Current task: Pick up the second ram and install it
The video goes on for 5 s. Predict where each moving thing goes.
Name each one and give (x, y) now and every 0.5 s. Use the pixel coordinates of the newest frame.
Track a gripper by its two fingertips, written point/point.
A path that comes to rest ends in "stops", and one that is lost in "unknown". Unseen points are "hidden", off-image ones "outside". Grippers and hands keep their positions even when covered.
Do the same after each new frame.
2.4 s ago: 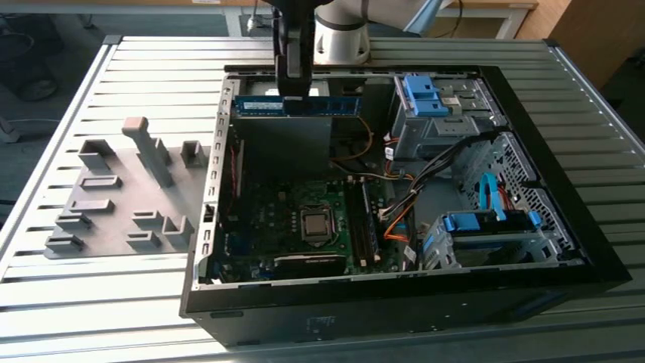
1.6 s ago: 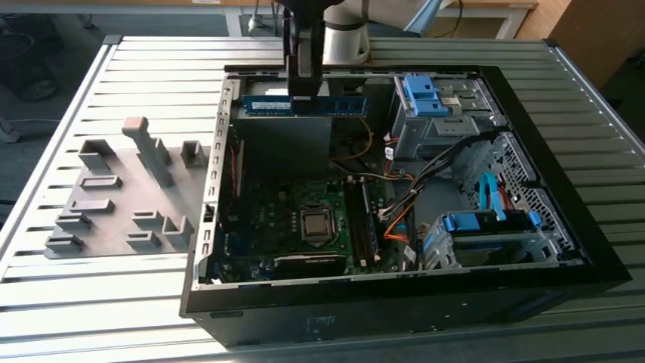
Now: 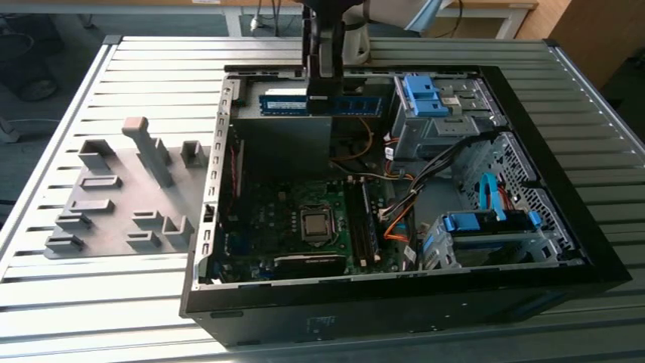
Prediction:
blue RAM stick: (321, 105) (325, 105) (330, 105) (334, 105) (339, 105) (344, 105) (348, 105) (353, 105) (357, 105) (361, 105) (363, 105)
gripper: (315, 112)/(315, 114) (320, 112)/(320, 114) (325, 111)/(325, 114) (329, 111)/(329, 114) (333, 111)/(333, 114) (337, 111)/(337, 114) (341, 111)/(341, 114) (345, 111)/(345, 114) (349, 111)/(350, 114) (354, 111)/(355, 113) (355, 111)/(355, 113)

